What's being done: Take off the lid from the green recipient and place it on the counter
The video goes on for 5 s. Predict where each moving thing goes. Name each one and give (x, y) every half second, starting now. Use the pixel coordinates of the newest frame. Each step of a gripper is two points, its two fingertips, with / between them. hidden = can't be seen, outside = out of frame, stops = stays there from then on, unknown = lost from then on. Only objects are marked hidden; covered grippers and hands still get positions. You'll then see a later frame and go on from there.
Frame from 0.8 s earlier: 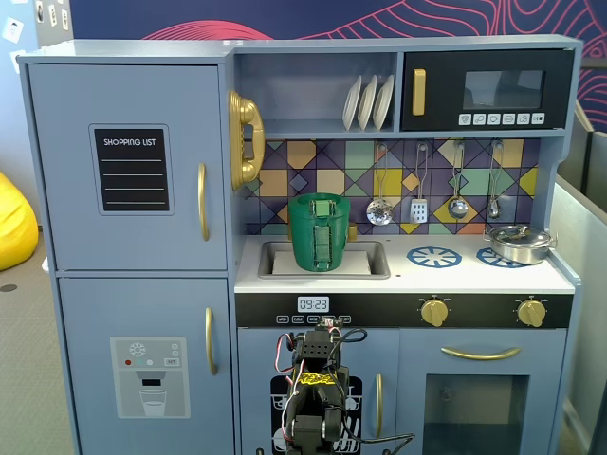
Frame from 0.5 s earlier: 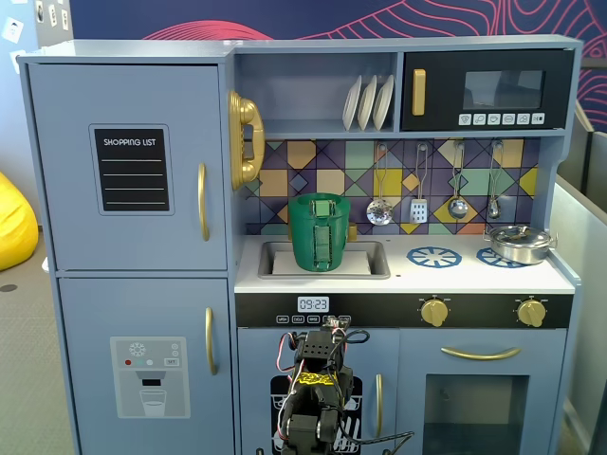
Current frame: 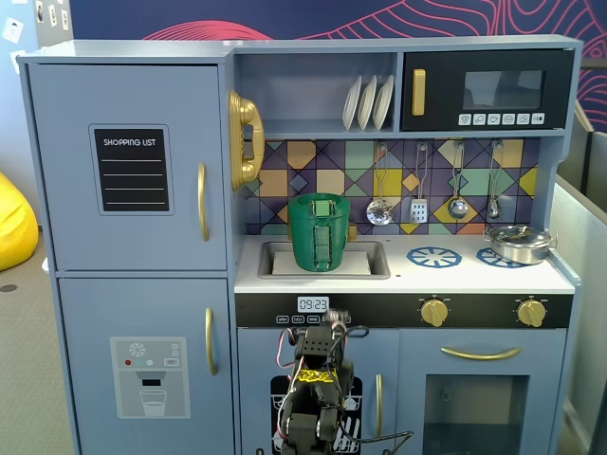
green plastic lid: (319, 204) (319, 204) (319, 204) (319, 204) (318, 202) (316, 197) (315, 192) (356, 189) (428, 202) (446, 233) (447, 256)
black robot gripper: (341, 355)/(332, 355) (327, 271)/(317, 271) (332, 246)/(316, 246) (336, 221)/(315, 221) (337, 204)/(313, 204) (333, 200)/(312, 200) (329, 197)/(310, 197) (368, 192)/(350, 192) (433, 205)/(414, 202) (451, 234)/(430, 230) (455, 255)/(434, 251)

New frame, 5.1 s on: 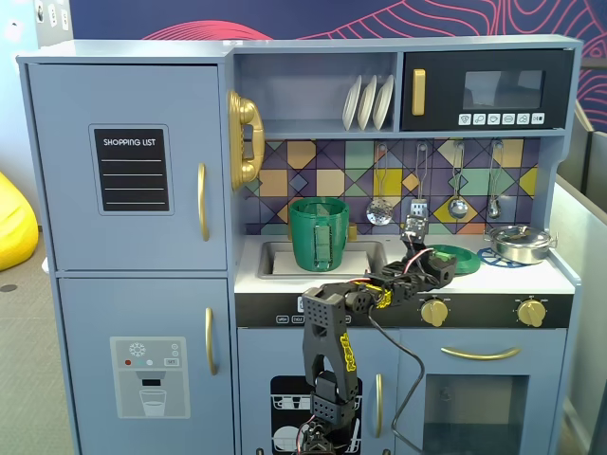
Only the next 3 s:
black robot gripper: (455, 259)/(434, 255) (453, 260)/(427, 253) (433, 255)/(408, 250) (401, 273)/(381, 269) (354, 320)/(342, 318) (328, 352)/(319, 352) (329, 362)/(321, 362)

